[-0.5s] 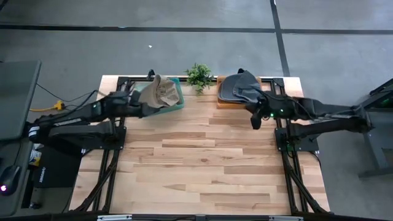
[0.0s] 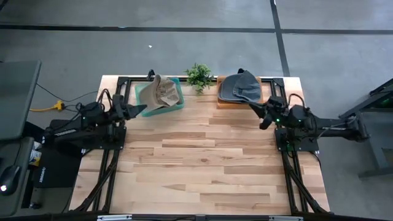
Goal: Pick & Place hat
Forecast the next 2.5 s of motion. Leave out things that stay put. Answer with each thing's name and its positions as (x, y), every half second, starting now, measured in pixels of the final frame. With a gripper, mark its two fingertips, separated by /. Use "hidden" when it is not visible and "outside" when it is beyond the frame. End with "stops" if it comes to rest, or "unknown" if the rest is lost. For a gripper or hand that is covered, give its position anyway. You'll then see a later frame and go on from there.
robot's left gripper: (147, 106)/(147, 106) (151, 109)/(151, 109) (153, 112)/(153, 112) (155, 114)/(155, 114) stops
robot's right gripper: (248, 104)/(248, 104) (254, 104)/(254, 104) (251, 109)/(251, 109) (250, 112)/(250, 112) stops

